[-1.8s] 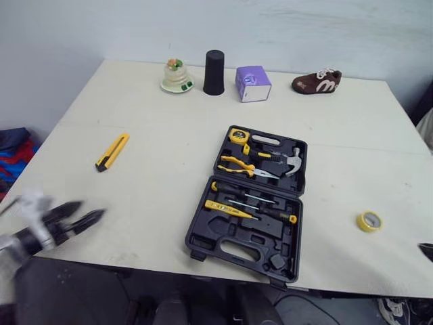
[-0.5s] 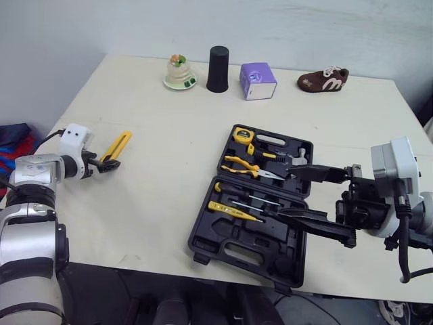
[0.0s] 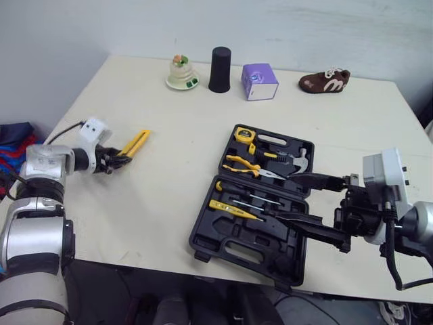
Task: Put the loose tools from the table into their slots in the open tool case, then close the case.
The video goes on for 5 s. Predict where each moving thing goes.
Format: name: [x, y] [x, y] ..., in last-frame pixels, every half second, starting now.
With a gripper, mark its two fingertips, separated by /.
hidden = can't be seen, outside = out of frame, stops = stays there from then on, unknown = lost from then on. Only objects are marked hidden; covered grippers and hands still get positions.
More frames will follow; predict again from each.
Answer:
yellow utility knife: [132, 148] [229, 198] [235, 210] [242, 221] [248, 233] [247, 235] stops
left gripper: [124, 152]/[132, 159] [218, 192]/[213, 209] [226, 196]/[219, 217] [235, 201]/[225, 226] [244, 205]/[231, 234] [241, 215]/[233, 235] [239, 225]/[234, 236] [238, 228]/[234, 233] [217, 201]/[212, 216] [134, 172]/[142, 193] [165, 167]/[168, 198]
right gripper: [286, 177]/[274, 216] [317, 196]/[303, 234] [320, 209]/[304, 244] [324, 223]/[305, 254] [327, 236]/[306, 264] [326, 238]/[305, 266] [326, 240]/[304, 268] [327, 241]/[305, 269] [356, 235]/[336, 263] [429, 228]/[427, 255] [410, 231]/[415, 247]

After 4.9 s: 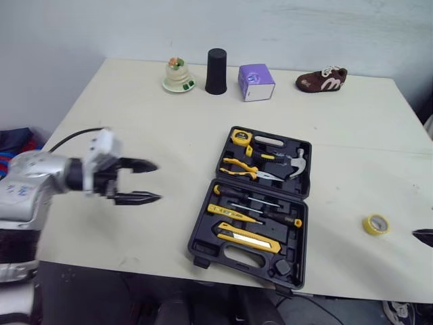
yellow tape roll: [375, 224] [377, 223] [379, 222] [380, 221] [305, 251] [287, 259] [284, 260] stops
left gripper: [158, 167]/[162, 197] [191, 167]/[190, 202] [224, 166]/[218, 208] [256, 166]/[246, 213] [240, 199]/[225, 244] [238, 207]/[221, 252] [241, 208]/[222, 252] [244, 207]/[225, 250] [244, 200]/[225, 244] [245, 200]/[227, 244] [206, 171]/[203, 196]
right gripper: [412, 232]/[418, 248] [402, 227]/[403, 242] [391, 223]/[389, 237] [381, 218]/[374, 231] [308, 252]/[300, 266] [287, 252]/[280, 280] [280, 250]/[275, 278] [274, 257]/[273, 261] [275, 259]/[273, 263] [278, 260]/[277, 264] [317, 210]/[317, 213]

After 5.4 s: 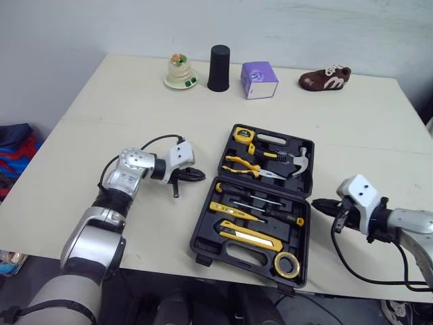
yellow utility knife: [248, 236] [244, 236] [248, 237] [247, 236] [249, 235] [251, 236] [253, 236] [253, 236] [253, 226] [250, 211] [239, 207]
yellow tape roll: [287, 265] [283, 263] [290, 259] [290, 256] [292, 256] [294, 257] [295, 257] [296, 257] [295, 245] [289, 229] [276, 228]
black tool case: [256, 204] [250, 204] [252, 204] [251, 203] [253, 202] [255, 202] [257, 203] [257, 204] [258, 189] [257, 170] [247, 186]
left gripper: [205, 175]/[206, 178] [211, 177]/[210, 181] [207, 181]/[206, 186] [193, 178]/[195, 184] [200, 169]/[201, 174] [213, 161]/[213, 166] [219, 161]/[219, 166] [222, 164]/[221, 169] [221, 155]/[221, 160] [213, 141]/[214, 150] [189, 146]/[196, 169]
right gripper: [313, 201]/[311, 204] [298, 197]/[298, 202] [295, 190]/[296, 195] [309, 188]/[308, 193] [300, 177]/[300, 181] [291, 169]/[292, 174] [292, 168]/[293, 174] [293, 168]/[293, 174] [295, 159]/[295, 165] [299, 147]/[298, 157] [307, 158]/[298, 186]

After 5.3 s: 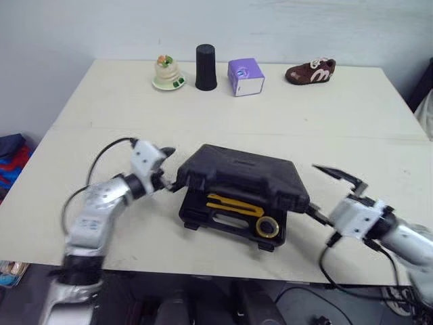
black tool case: [242, 195] [242, 202] [248, 200] [250, 197] [265, 204] [267, 208] [267, 208] [266, 208] [265, 209] stops
left gripper: [175, 149]/[185, 181] [129, 177]/[145, 196] [191, 131]/[192, 135] [219, 144]/[219, 147] [216, 169]/[215, 173] [212, 188]/[211, 192] [280, 168]/[280, 171] [315, 184]/[313, 187] [311, 194]/[308, 196] [309, 193]/[306, 195] [301, 197]/[298, 200]
right gripper: [312, 165]/[298, 204] [312, 239]/[306, 273] [285, 265]/[285, 271] [282, 248]/[282, 253] [298, 235]/[298, 240] [305, 224]/[304, 228] [328, 212]/[327, 215] [325, 212]/[324, 215] [319, 209]/[318, 212] [315, 204]/[315, 208] [316, 222]/[316, 225]

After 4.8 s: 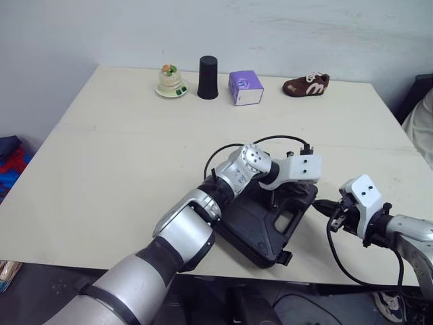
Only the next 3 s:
black tool case: [259, 207] [267, 212] [265, 210] [263, 211] [265, 212] [262, 207] [263, 206]
left gripper: [308, 192]/[305, 194] [290, 206]/[287, 209] [276, 241]/[273, 244] [275, 240]/[272, 243] [278, 242]/[275, 245] [275, 236]/[271, 238] [188, 184]/[187, 207]
right gripper: [313, 202]/[313, 205] [321, 252]/[321, 255] [295, 275]/[294, 279] [283, 261]/[282, 265] [287, 259]/[286, 262] [286, 249]/[286, 253] [365, 209]/[354, 236]

